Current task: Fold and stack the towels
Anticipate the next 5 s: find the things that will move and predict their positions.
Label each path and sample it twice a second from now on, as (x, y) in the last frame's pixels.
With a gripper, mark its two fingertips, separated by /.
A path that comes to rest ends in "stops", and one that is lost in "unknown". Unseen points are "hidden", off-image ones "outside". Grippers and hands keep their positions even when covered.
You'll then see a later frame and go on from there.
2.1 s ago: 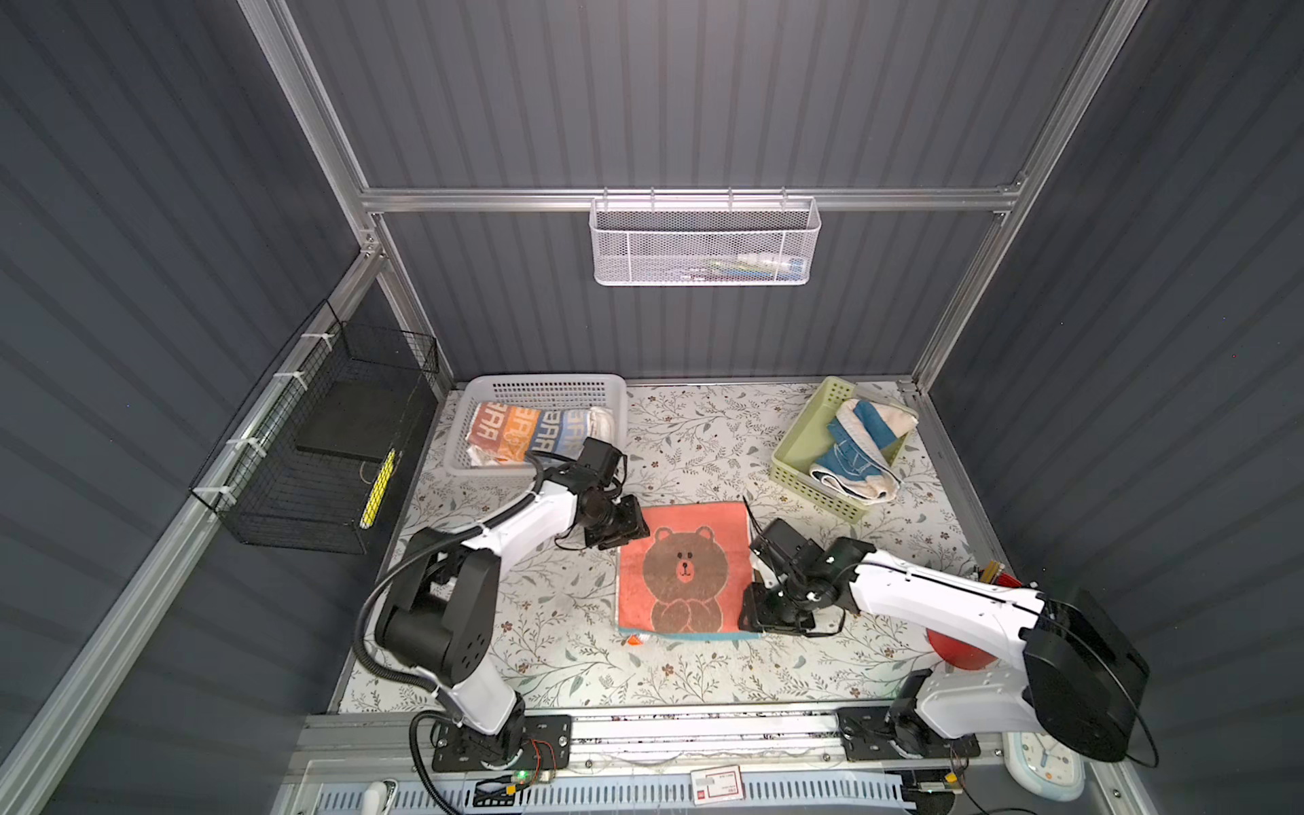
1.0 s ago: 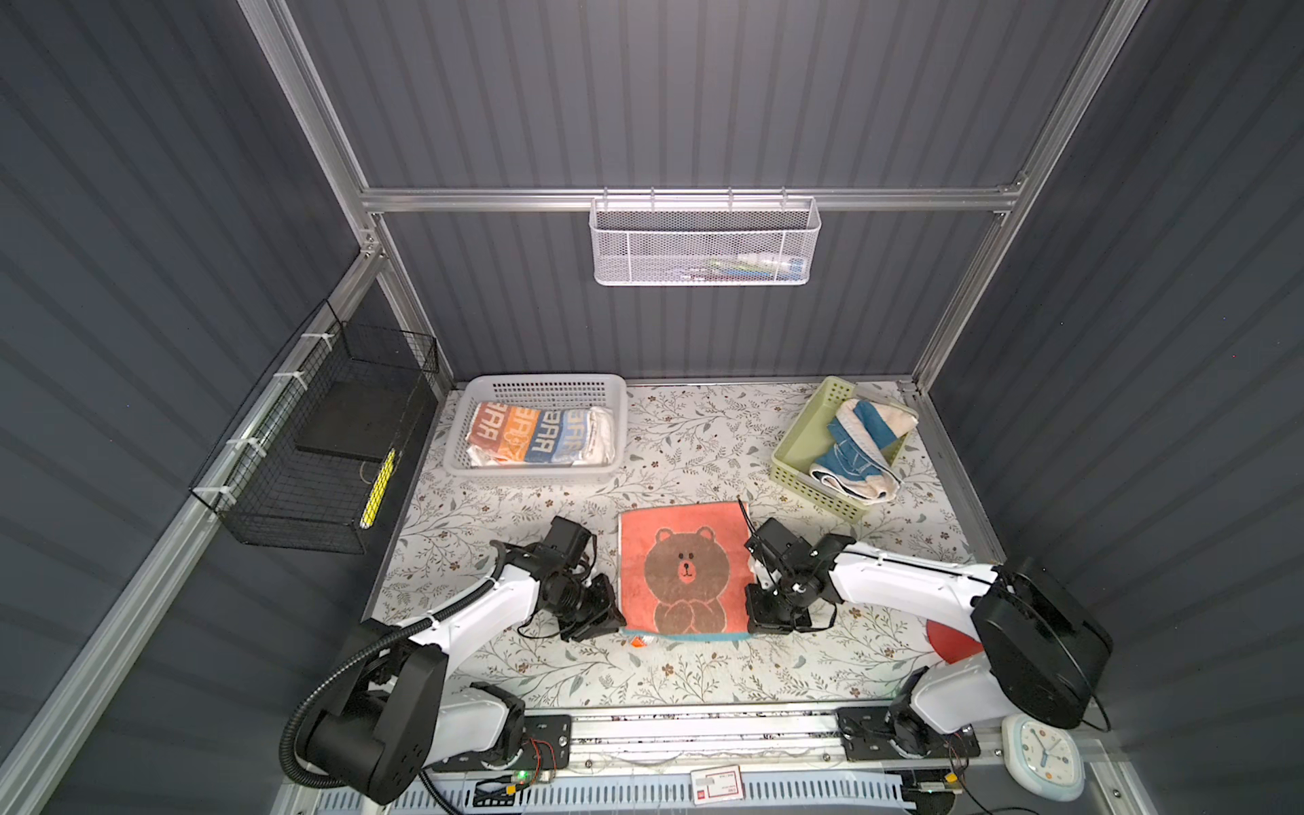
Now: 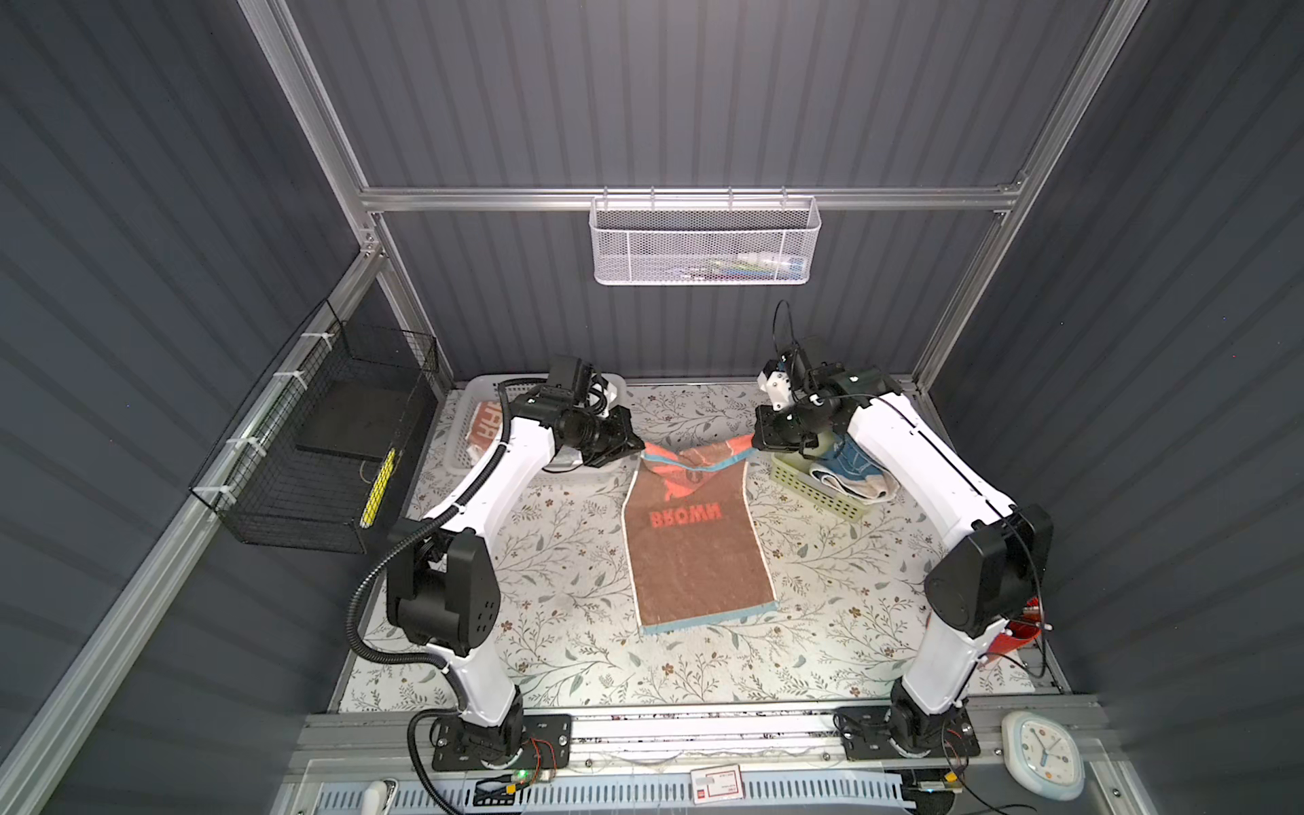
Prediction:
orange bear towel: (697, 536) (697, 549) (697, 559) stops
robot's left gripper: (645, 448)/(645, 447) (631, 541)/(631, 541) (636, 582)/(636, 582) (638, 571)/(638, 571) (638, 622)/(641, 620) (632, 582)/(647, 575) (627, 595)/(644, 590) (626, 526)/(646, 520) (638, 517)/(648, 515) (644, 513)/(645, 513) (646, 510)/(647, 510)
robot's right gripper: (752, 445)/(755, 445) (759, 532)/(761, 532) (761, 570)/(763, 571) (770, 571)/(772, 572) (770, 608)/(778, 611) (763, 589)/(780, 592) (749, 621)/(763, 622) (747, 521)/(766, 521) (747, 518)/(765, 517) stops

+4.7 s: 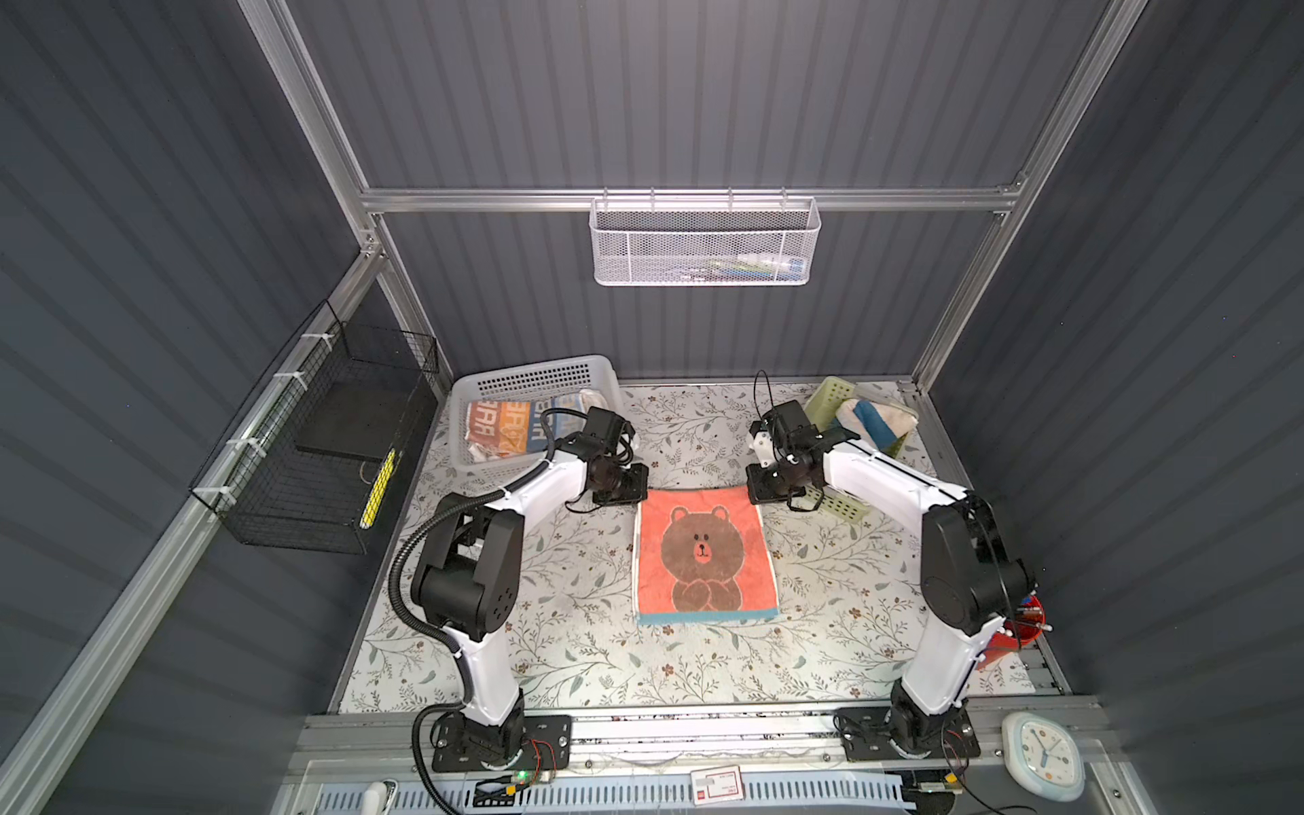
orange bear towel: (703, 556) (705, 570) (701, 576) (699, 579) stops
white plastic basket: (538, 414) (538, 414) (538, 414) (538, 414) (538, 414) (538, 414) (538, 414) (538, 414) (542, 427) (549, 445) (550, 446)
multicoloured lettered towel: (538, 424) (538, 424) (538, 424) (538, 424) (538, 424) (538, 424) (538, 424) (538, 424) (542, 437) (549, 455) (552, 456)
robot's left gripper: (646, 496)/(646, 496) (643, 530)/(644, 530) (617, 567)/(634, 565) (619, 578)/(638, 568) (634, 574)/(634, 574) (631, 572)/(631, 572) (616, 628)/(635, 616) (606, 471)/(625, 466) (591, 450)/(605, 447) (596, 490)/(619, 485) (589, 596)/(617, 584)
robot's right gripper: (750, 496)/(750, 496) (765, 548)/(766, 548) (775, 575)/(798, 576) (746, 560)/(766, 564) (749, 562)/(751, 563) (764, 556)/(765, 557) (768, 597)/(791, 601) (757, 566)/(783, 569) (733, 587)/(757, 587) (736, 598)/(760, 599) (738, 605)/(762, 606)

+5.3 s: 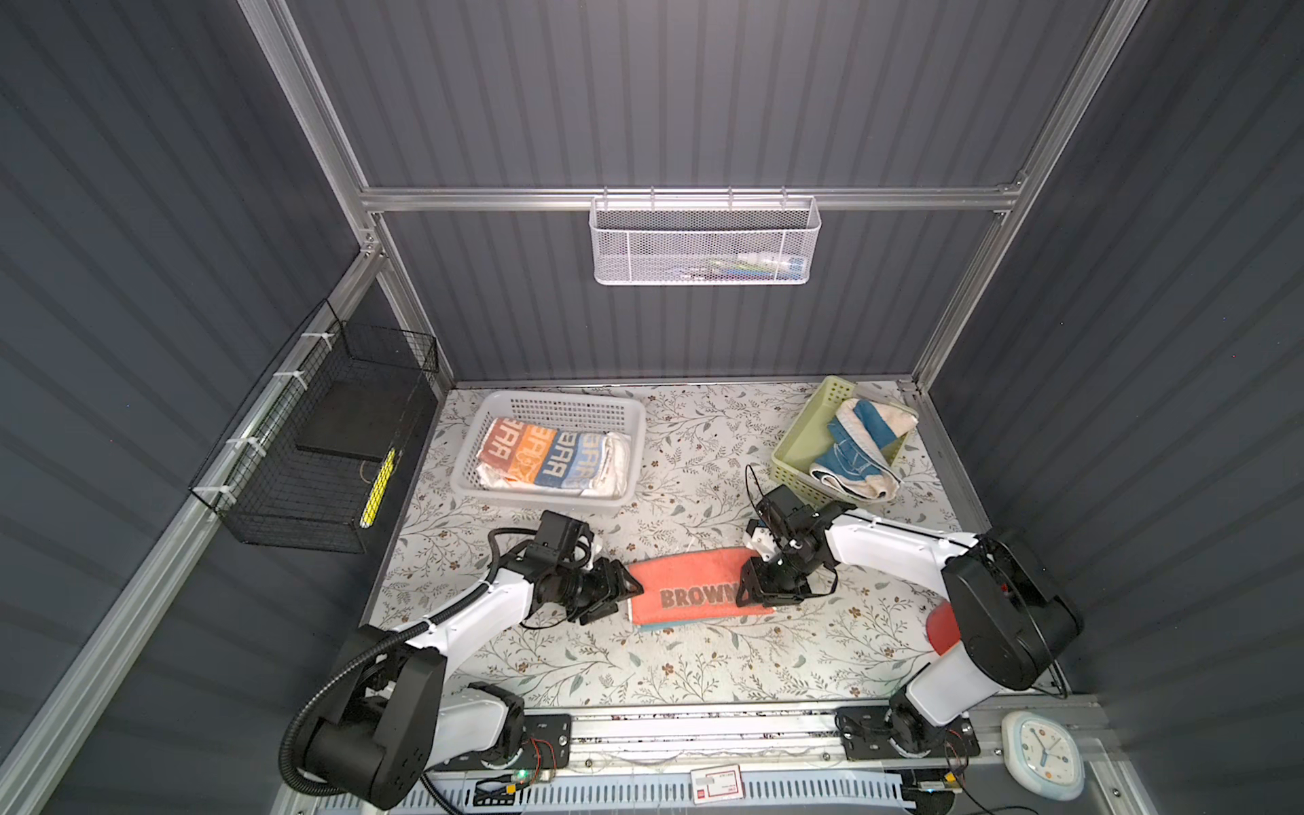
orange bear towel: (699, 587) (699, 587) (697, 528) (647, 461) (603, 443) (578, 443) (570, 449) stops
blue and cream Doraemon towel: (862, 448) (862, 448) (862, 448) (862, 448) (862, 448) (861, 449) (861, 451) (860, 452) (860, 452) (860, 444) (865, 393)
robot's left gripper: (618, 608)/(641, 591) (645, 600)/(656, 590) (665, 504)/(666, 504) (625, 425)/(626, 425) (560, 426)/(561, 426) (515, 426)/(523, 426) (506, 419)/(543, 418) (581, 418)/(613, 421) (598, 440)/(628, 443) (600, 437)/(631, 439) (614, 439)/(641, 440)
robot's right gripper: (738, 606)/(762, 606) (738, 605)/(761, 606) (743, 573)/(771, 573) (762, 511)/(790, 513) (760, 476)/(787, 479) (772, 461)/(799, 465) (834, 421)/(869, 428) (837, 428)/(865, 433) (844, 426)/(864, 427) (855, 419)/(856, 419) (882, 335)/(883, 335)

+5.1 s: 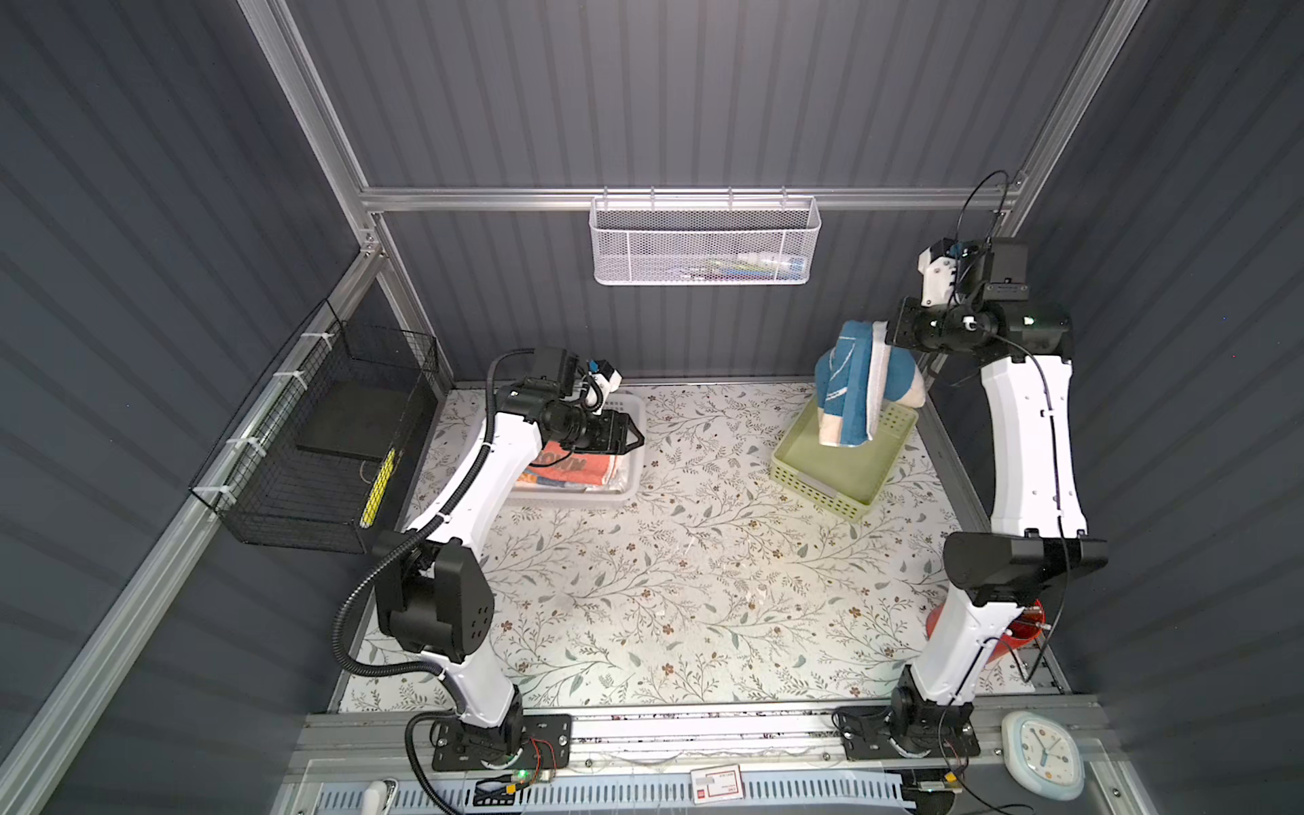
blue and cream Doraemon towel: (866, 381) (835, 493) (831, 499) (831, 499) (831, 463) (774, 505) (717, 557) (717, 558) (717, 557) (698, 552) (683, 546)
robot's left gripper: (616, 442)/(643, 442) (629, 447)/(653, 446) (656, 492)/(684, 493) (673, 509)/(703, 512) (670, 500)/(700, 505) (654, 472)/(688, 477) (629, 512)/(659, 512) (671, 596)/(695, 594) (702, 598)/(712, 596) (679, 576)/(680, 576) (553, 582)/(589, 573)
robot's right gripper: (886, 326)/(887, 327) (845, 353)/(846, 353) (816, 480)/(847, 486) (819, 507)/(843, 510) (842, 463)/(844, 463) (811, 425)/(812, 424) (754, 554)/(781, 552) (726, 596)/(753, 593) (728, 610)/(736, 608) (747, 576)/(748, 576) (746, 474)/(747, 473)

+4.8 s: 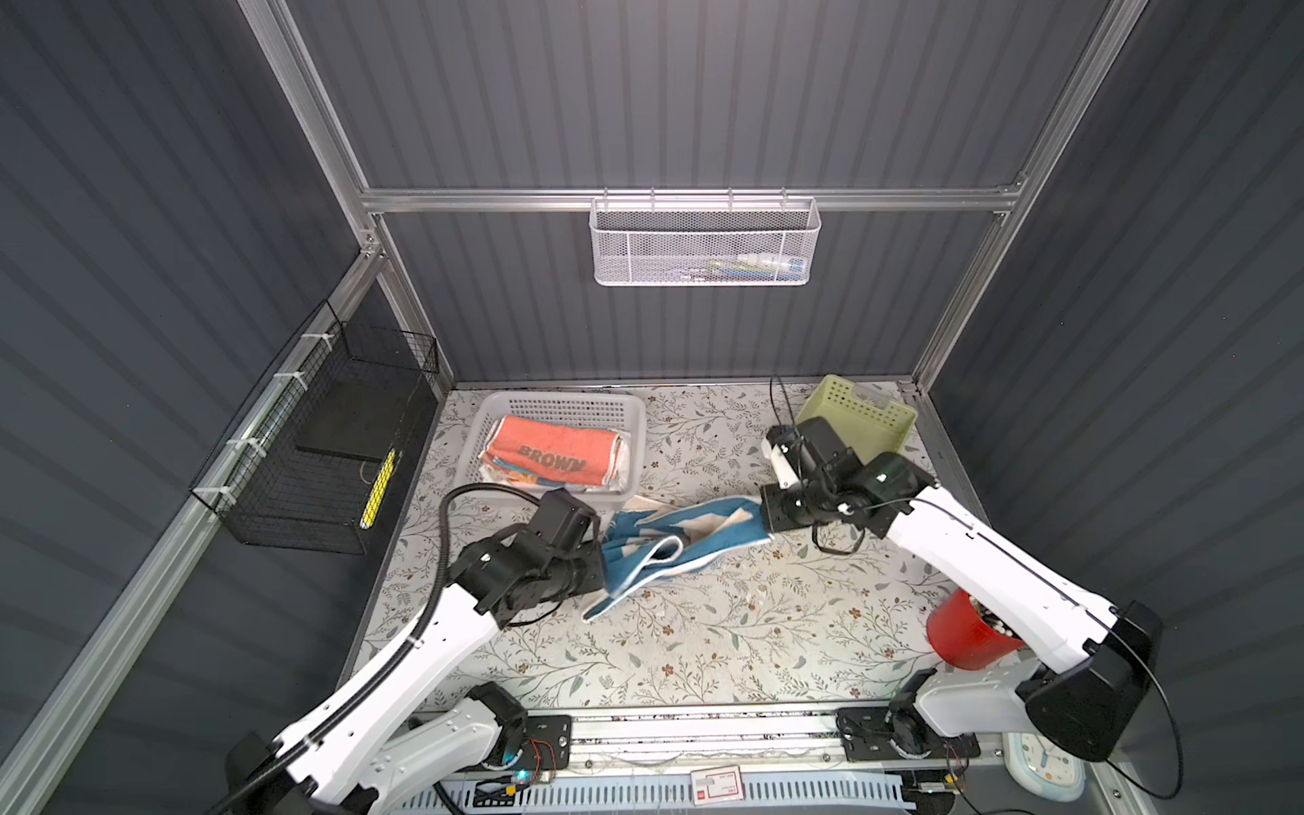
orange bear towel: (552, 448) (552, 448) (551, 440) (548, 422) stops
blue and cream Doraemon towel: (672, 548) (699, 544) (705, 548) (703, 548) (702, 545) (706, 527) (719, 496) (761, 425) (771, 435) (752, 472) (730, 547)
white plastic basket: (550, 446) (550, 446) (551, 437) (552, 418) stops
multicoloured lettered towel: (552, 456) (552, 456) (552, 448) (552, 430) stops
robot's left gripper: (590, 572)/(604, 568) (595, 557)/(626, 554) (603, 508)/(629, 505) (610, 474)/(635, 472) (674, 508)/(698, 504) (700, 514)/(701, 514) (700, 367)/(700, 367) (651, 321)/(652, 321) (647, 294)/(647, 294) (656, 274)/(656, 274) (665, 453)/(666, 453)
robot's right gripper: (762, 512)/(763, 512) (788, 542)/(789, 541) (813, 578)/(814, 578) (808, 572)/(809, 572) (803, 576)/(804, 576) (803, 577)/(804, 577) (843, 457)/(845, 456) (929, 381)/(931, 380) (987, 348)/(989, 347) (901, 280)/(903, 280) (742, 445)/(743, 445)

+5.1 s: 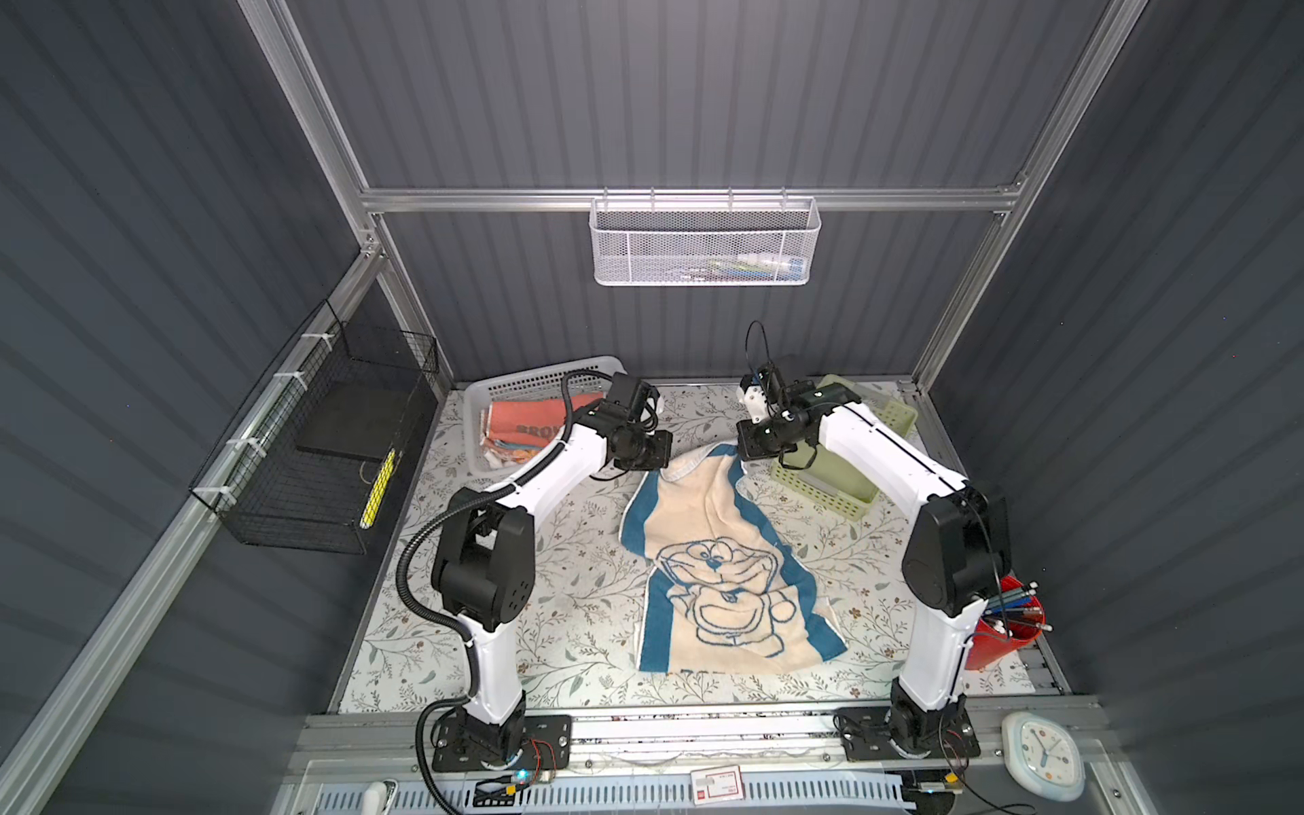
blue and cream Doraemon towel: (725, 564) (725, 568) (723, 559) (713, 509) (702, 455) (698, 458) (709, 447) (731, 416) (748, 365) (723, 447) (705, 485)
robot's left gripper: (667, 459)/(667, 459) (646, 464)/(647, 464) (636, 452)/(636, 452) (622, 360)/(622, 360) (551, 337)/(552, 337) (548, 289)/(549, 289) (595, 271)/(596, 271) (612, 263)/(613, 263) (578, 231)/(578, 231) (574, 254)/(574, 254) (593, 308)/(593, 308)
robot's right gripper: (738, 451)/(739, 450) (761, 469)/(762, 469) (769, 464)/(770, 464) (792, 382)/(793, 382) (859, 393)/(860, 393) (887, 346)/(888, 345) (849, 266)/(851, 265) (848, 264)/(849, 264) (957, 277)/(958, 275) (890, 269)/(891, 268) (783, 296)/(784, 296)

